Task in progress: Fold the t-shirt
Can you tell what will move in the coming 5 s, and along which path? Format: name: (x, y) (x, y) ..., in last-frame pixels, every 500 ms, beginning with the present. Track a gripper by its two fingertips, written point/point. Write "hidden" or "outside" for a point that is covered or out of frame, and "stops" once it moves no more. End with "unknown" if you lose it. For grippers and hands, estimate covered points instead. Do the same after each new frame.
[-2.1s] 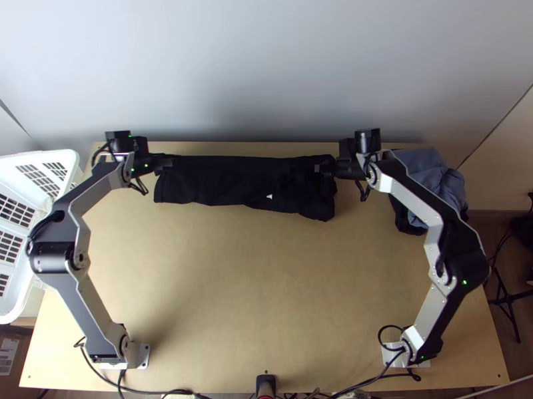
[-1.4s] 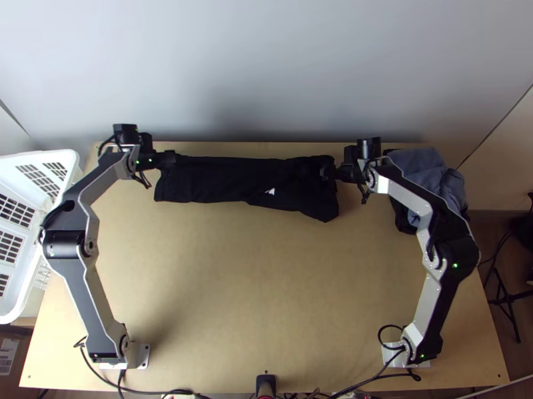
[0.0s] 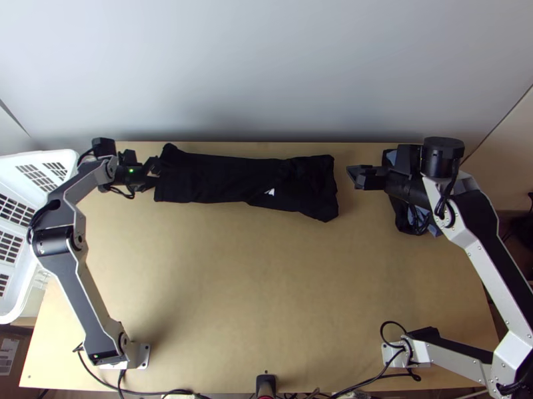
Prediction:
black t-shirt: (252, 182) (251, 183) (228, 186) (219, 186) (231, 182) (248, 180) (262, 182) (262, 184) (259, 179) (262, 182) (262, 183)
robot's left gripper: (164, 181)/(176, 169) (169, 176)/(169, 176) (140, 187)/(140, 187) (144, 167)/(144, 167) (190, 155)/(190, 155) (237, 151)/(237, 151) (279, 167)/(280, 167) (288, 159)/(309, 154) (251, 142)/(270, 135) (260, 163)/(281, 165) (226, 162)/(228, 162)
robot's right gripper: (344, 167)/(372, 168) (350, 165)/(377, 168) (349, 169)/(377, 172) (345, 179)/(372, 181) (345, 191)/(372, 193) (346, 202)/(372, 204) (344, 210)/(370, 212) (344, 212)/(369, 215) (339, 212)/(364, 214) stops

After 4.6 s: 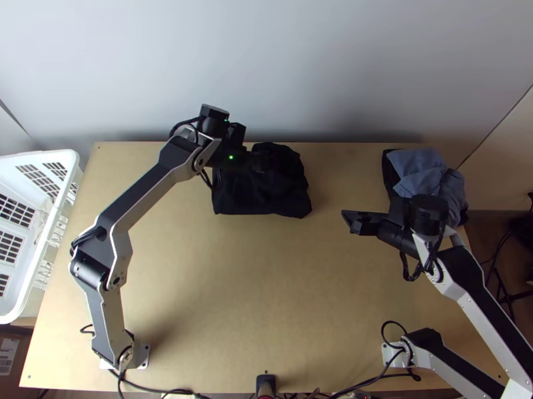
robot's left gripper: (256, 163)/(277, 166) (223, 161)/(223, 161) (251, 165)/(251, 165) (274, 170)/(274, 170) (275, 193)/(275, 193) (262, 172)/(281, 175) (232, 127)/(259, 127) (179, 130)/(209, 130) (141, 158)/(173, 159) (119, 184)/(151, 183) (107, 193)/(140, 191)
robot's right gripper: (340, 211)/(364, 213) (339, 212)/(364, 214) (338, 213)/(363, 215) (340, 219)/(364, 221) (338, 216)/(363, 218) (337, 212)/(362, 214) (338, 222)/(362, 224) (324, 227)/(345, 233) (301, 210)/(320, 217) (283, 197)/(302, 204) (264, 191)/(284, 196)

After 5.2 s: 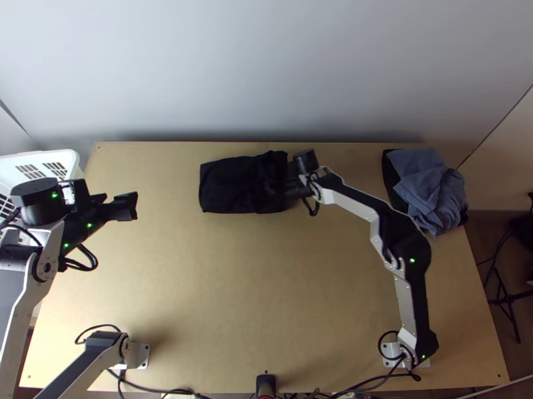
black t-shirt: (247, 184) (263, 173) (313, 145) (374, 122) (431, 116) (448, 133) (436, 153) (426, 165) (423, 171) (425, 173) (428, 174)
robot's left gripper: (106, 196)/(139, 194) (111, 197)/(143, 196) (123, 198)/(153, 197) (129, 197)/(159, 196) (136, 197)/(165, 197) (138, 201)/(166, 202) (136, 204)/(164, 206) (135, 207)/(163, 208) (140, 207)/(169, 209) (139, 213)/(167, 215) (140, 211)/(168, 214)
robot's right gripper: (262, 196)/(271, 197) (281, 174)/(283, 174) (322, 136)/(324, 136) (378, 100)/(380, 101) (446, 86)/(449, 87) (459, 115)/(462, 116) (438, 147)/(440, 148) (428, 177)/(430, 177) (429, 201)/(431, 202) (417, 194)/(445, 202) (418, 208)/(448, 215)

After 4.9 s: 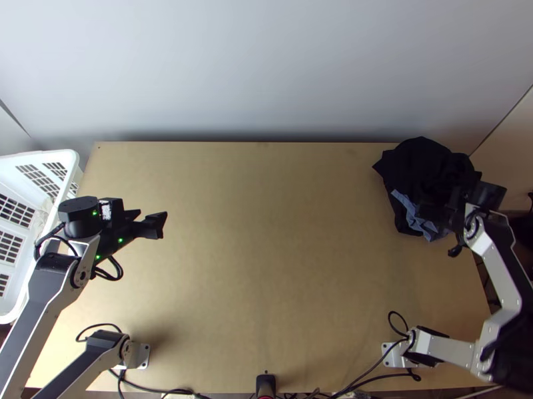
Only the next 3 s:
robot's left gripper: (140, 212)/(168, 214) (138, 215)/(166, 218) (131, 213)/(159, 215) (131, 228)/(158, 231) (133, 240)/(161, 246) (131, 244)/(159, 250) (139, 246)/(166, 255)
robot's right gripper: (417, 205)/(446, 213) (411, 225)/(443, 230) (385, 225)/(417, 225) (364, 226)/(394, 220) (371, 231)/(402, 223) (379, 243)/(411, 236) (377, 248)/(409, 243)

